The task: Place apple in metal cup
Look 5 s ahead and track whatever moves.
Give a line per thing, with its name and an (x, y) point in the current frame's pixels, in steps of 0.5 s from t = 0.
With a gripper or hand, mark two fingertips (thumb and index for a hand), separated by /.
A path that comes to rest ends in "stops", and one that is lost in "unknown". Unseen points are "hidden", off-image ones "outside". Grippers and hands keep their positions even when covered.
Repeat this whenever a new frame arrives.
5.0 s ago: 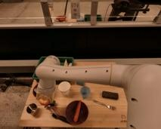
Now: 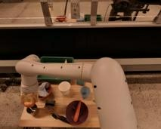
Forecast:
red-yellow apple: (29, 101) (29, 101) (29, 102) (29, 103) (29, 104) (29, 105) (30, 107) stops
robot gripper: (22, 103)/(36, 102) (22, 104)/(36, 102) (22, 104)/(35, 103) (22, 106)/(36, 104) (22, 107)/(36, 105) (22, 107)/(36, 105) (18, 107)/(39, 103) (15, 108)/(41, 103) stops
human hand: outside outside outside outside outside outside outside (102, 4)/(101, 6) (101, 17)/(99, 18) (100, 20)/(98, 21) (89, 14)/(87, 14)

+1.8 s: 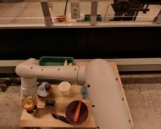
red-yellow apple: (29, 104) (29, 105) (30, 106) (31, 108) stops
red bowl: (61, 19) (61, 19) (61, 19) (61, 19) (61, 19) (61, 19) (61, 19) (61, 19) (64, 18) (69, 19) (72, 19)
robot gripper: (22, 106)/(36, 105) (22, 107)/(36, 105) (20, 107)/(38, 104) (16, 107)/(40, 103) (14, 108)/(41, 103) stops
human hand: outside outside outside outside (102, 10)/(100, 12) (102, 21)/(100, 22) (93, 14)/(91, 14) (85, 19)/(83, 20) (76, 19)/(73, 19) (69, 18)/(66, 18) (64, 21)/(60, 21)

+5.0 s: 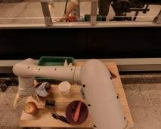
human hand: (64, 21)/(60, 21) (66, 21)/(63, 21) (65, 18)/(62, 18) (63, 16)/(61, 16) outside outside outside outside outside outside outside

